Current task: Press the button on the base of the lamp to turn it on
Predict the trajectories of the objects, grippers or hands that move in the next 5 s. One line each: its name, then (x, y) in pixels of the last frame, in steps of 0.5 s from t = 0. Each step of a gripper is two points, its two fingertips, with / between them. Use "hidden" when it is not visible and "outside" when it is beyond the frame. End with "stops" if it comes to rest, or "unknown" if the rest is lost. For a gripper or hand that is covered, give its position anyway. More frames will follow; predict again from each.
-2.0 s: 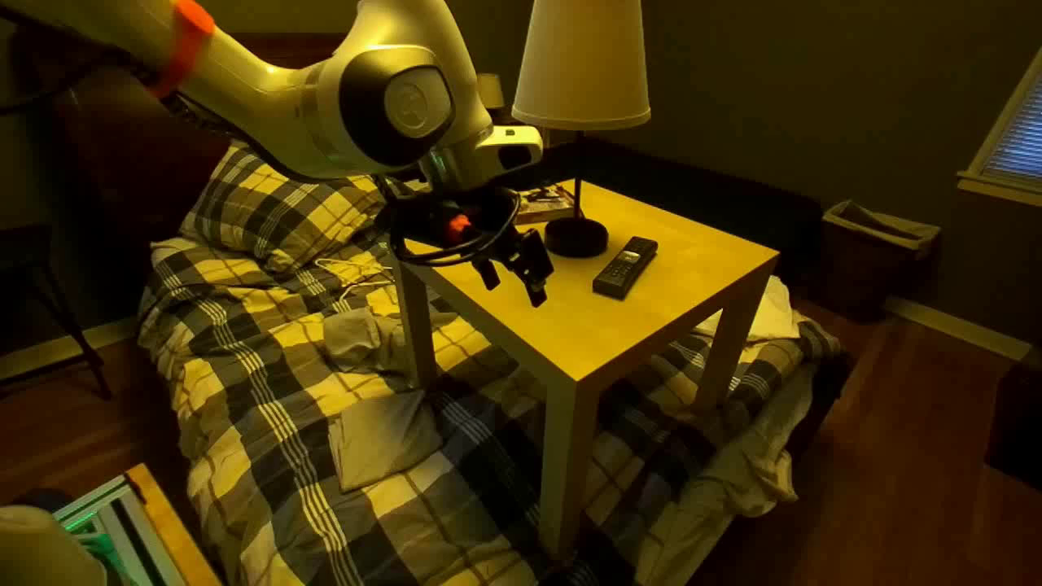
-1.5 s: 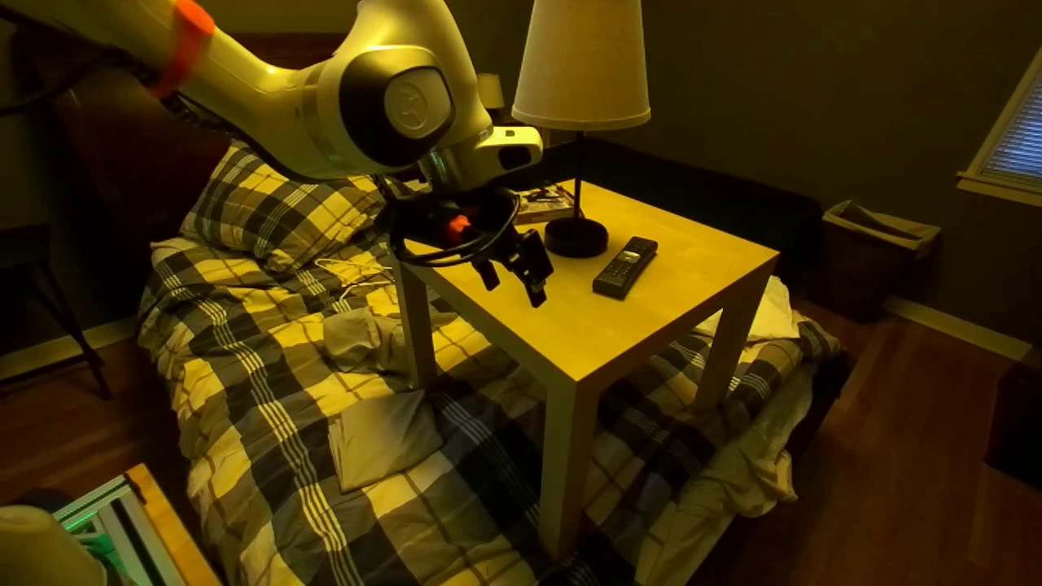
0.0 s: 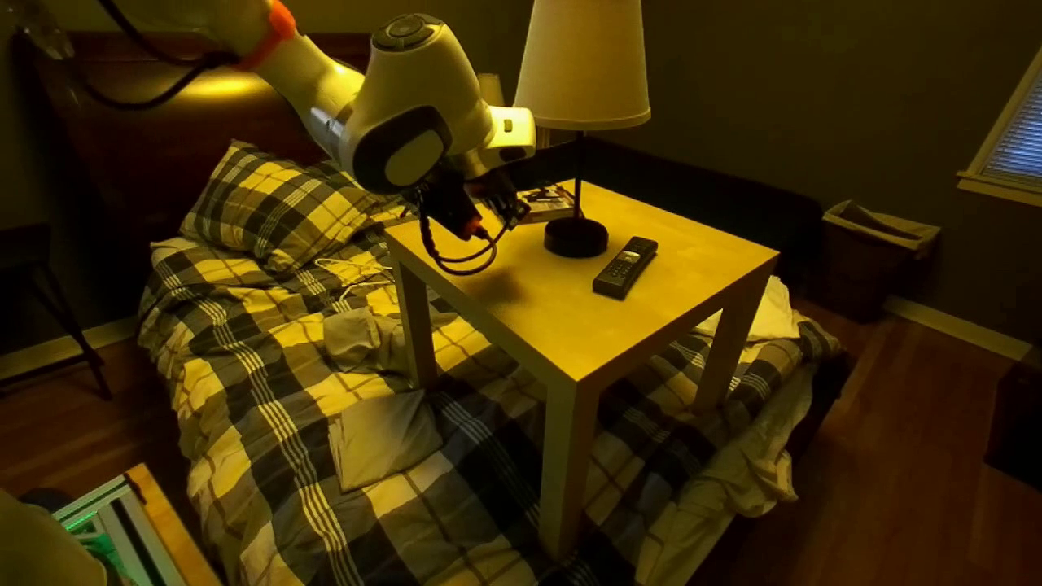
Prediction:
gripper: (511, 226)/(511, 226) (535, 213)/(534, 213) (560, 222)/(559, 222) (565, 229)/(565, 229) (572, 227)/(572, 227) (573, 229)/(573, 228) (575, 228)/(575, 228) (581, 234)/(581, 233) (582, 234)/(581, 234) (581, 223)/(580, 223) (577, 224)/(577, 224)

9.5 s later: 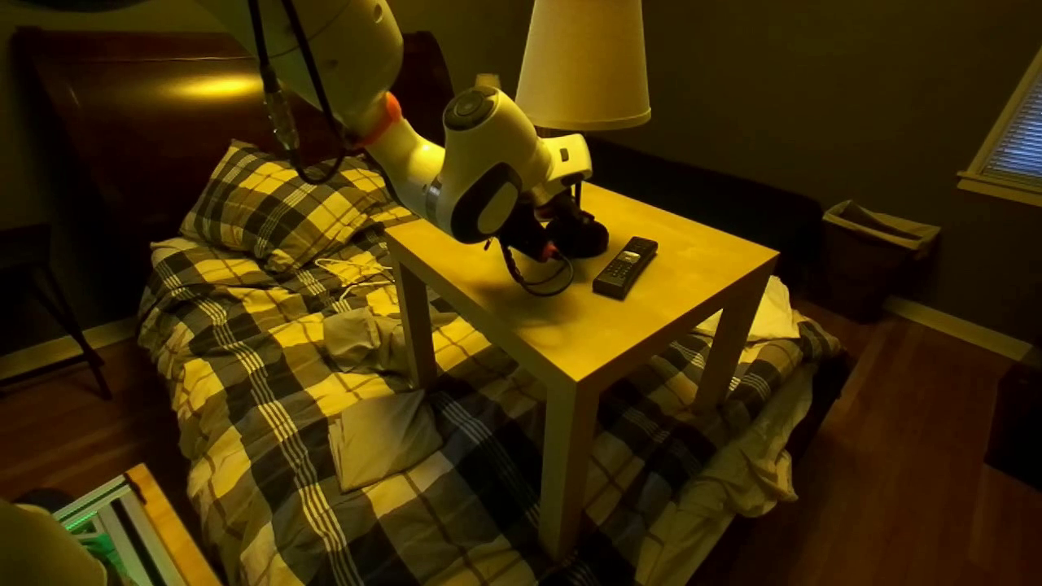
gripper: (578, 230)/(577, 229) (577, 229)/(576, 229) (573, 229)/(573, 229) (563, 228)/(563, 228) (556, 229)/(556, 228) (545, 229)/(545, 229) (545, 223)/(545, 223) (565, 242)/(560, 241) (576, 258)/(546, 248) (538, 194)/(499, 182) (512, 167)/(472, 154)

